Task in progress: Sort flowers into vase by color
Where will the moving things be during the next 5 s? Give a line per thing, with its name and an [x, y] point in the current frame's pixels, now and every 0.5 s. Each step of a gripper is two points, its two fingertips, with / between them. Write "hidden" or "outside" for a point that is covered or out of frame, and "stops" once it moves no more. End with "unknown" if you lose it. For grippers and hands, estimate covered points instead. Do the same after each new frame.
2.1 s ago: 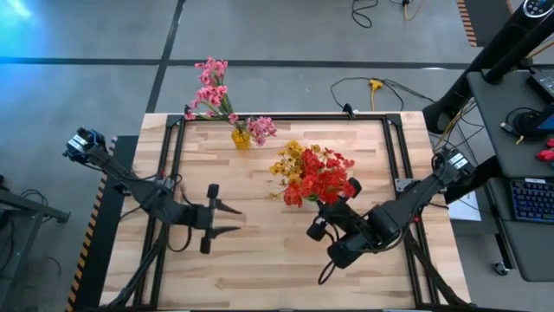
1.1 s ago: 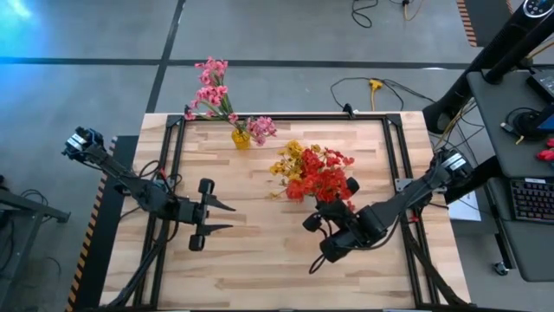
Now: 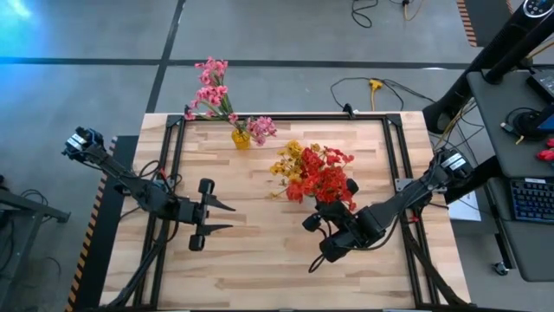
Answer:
robot's right gripper: [312, 185]/[312, 185] [311, 185]/[311, 185] [310, 187]/[310, 187] [310, 187]/[310, 187] [309, 188]/[311, 185] [302, 195]/[310, 187] stops

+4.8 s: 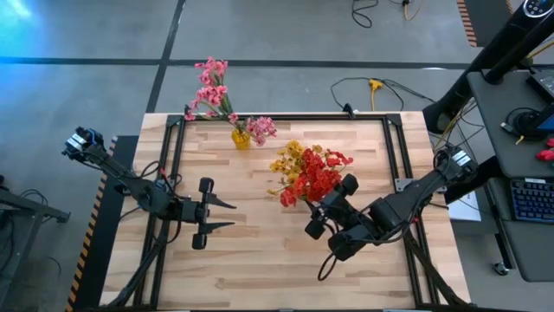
robot's right gripper: [304, 196]/[313, 184] [307, 192]/[311, 186] [309, 190]/[310, 188] [310, 191]/[311, 189] [311, 194]/[312, 192] [311, 195]/[312, 193] [312, 195]/[313, 194] [310, 196]/[313, 192] [308, 201]/[315, 191] [308, 212]/[315, 201] [313, 224]/[319, 212]

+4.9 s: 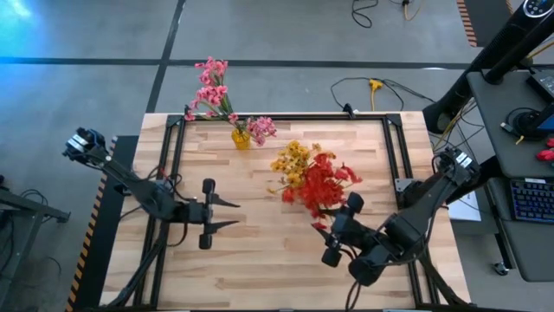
robot's left gripper: [239, 207]/[238, 220] [246, 208]/[247, 221] [261, 207]/[262, 219] [281, 192]/[285, 206] [286, 181]/[294, 193] [294, 182]/[301, 194] [295, 179]/[303, 190] [296, 178]/[302, 188] [294, 176]/[300, 184] [294, 175]/[300, 184] [291, 172]/[297, 180]
robot's right gripper: [312, 223]/[318, 211] [313, 224]/[319, 212] [313, 230]/[318, 216] [315, 232]/[319, 217] stops

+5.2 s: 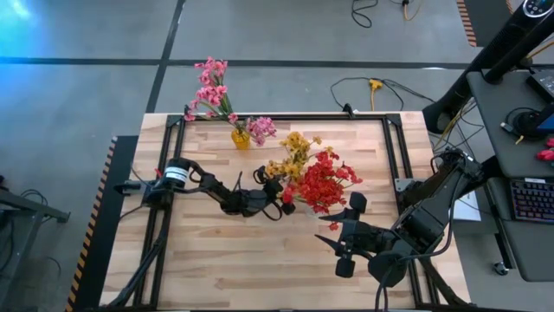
robot's left gripper: [291, 173]/[297, 181] [273, 183]/[280, 191] [243, 212]/[241, 223] [240, 177]/[242, 191] [231, 150]/[233, 163] [201, 150]/[203, 163] [211, 162]/[212, 173] [220, 170]/[222, 180] stops
robot's right gripper: [316, 233]/[319, 219] [316, 233]/[319, 219] [319, 242]/[321, 227] [303, 245]/[301, 229] [331, 207]/[328, 193] [366, 192]/[363, 179] [368, 193]/[365, 181] [353, 187]/[354, 176] stops

